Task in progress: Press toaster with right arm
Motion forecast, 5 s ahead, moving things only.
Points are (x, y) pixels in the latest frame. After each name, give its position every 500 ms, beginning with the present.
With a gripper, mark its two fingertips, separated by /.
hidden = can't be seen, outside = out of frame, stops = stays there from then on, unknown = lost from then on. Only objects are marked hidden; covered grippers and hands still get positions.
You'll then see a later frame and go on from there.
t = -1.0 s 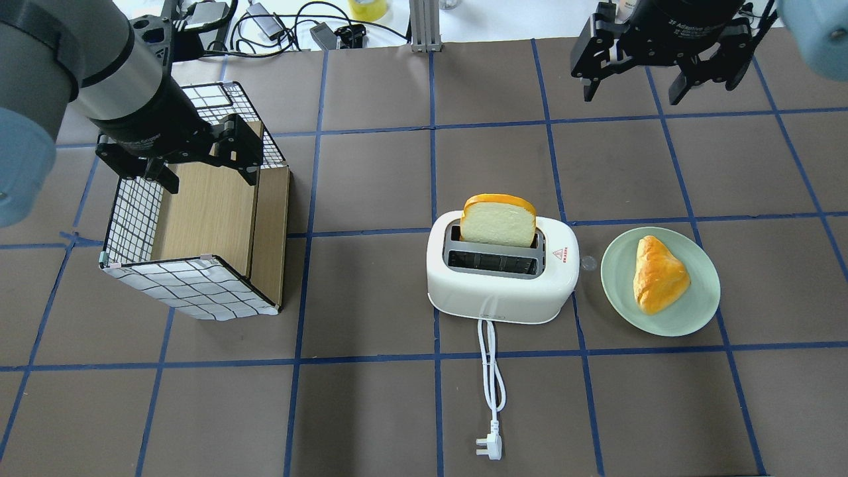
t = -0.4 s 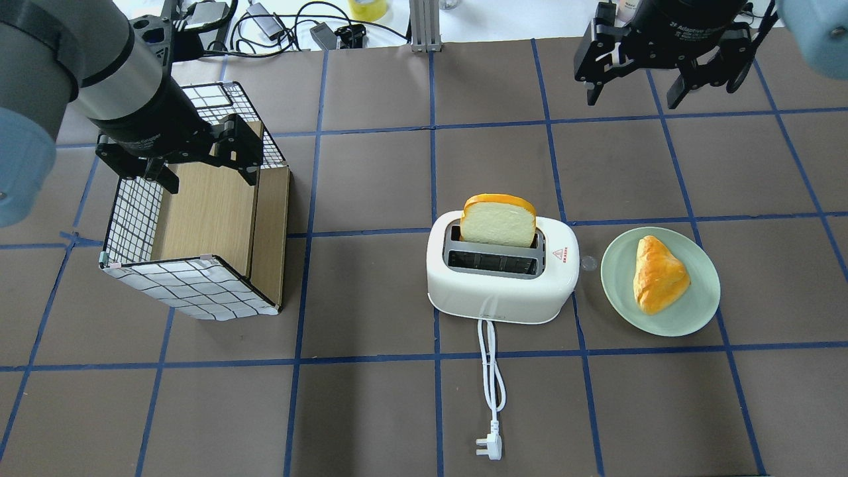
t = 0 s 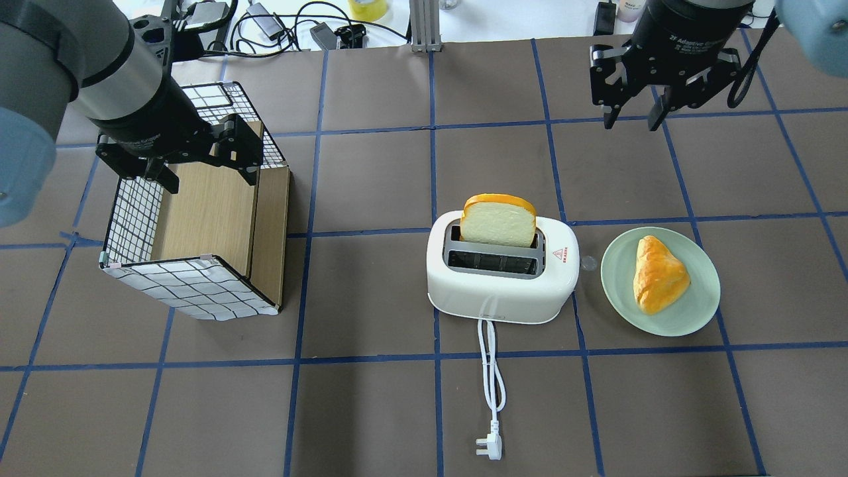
robot's right gripper: (611, 129)/(648, 131) (625, 175)/(625, 175) (613, 212)/(614, 212) (601, 240)/(601, 240) (597, 249)/(597, 249) (596, 255)/(596, 255) (592, 255)/(592, 255) (590, 257)/(591, 257) (585, 264)/(586, 264) stops

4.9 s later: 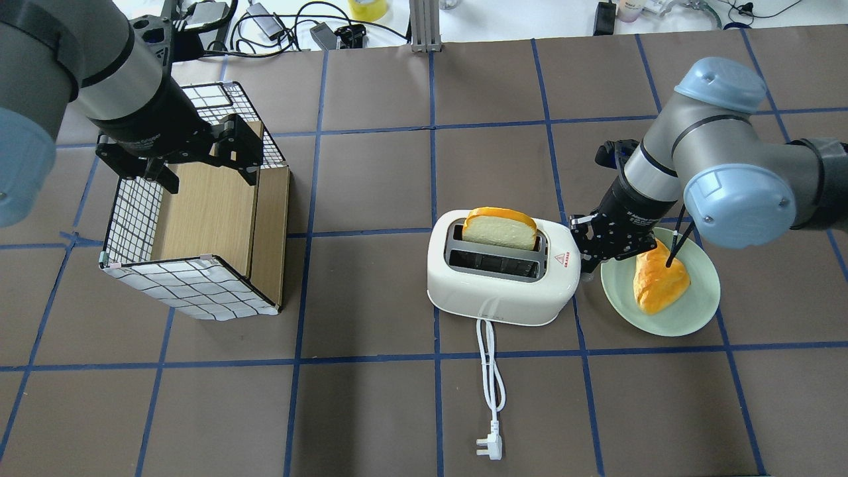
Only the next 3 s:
robot's right gripper: (588, 267)/(588, 267) (586, 268)/(587, 268) (587, 268)/(587, 268) (604, 228)/(605, 228) (631, 125)/(685, 136) (601, 99)/(680, 110) (584, 107)/(664, 115)

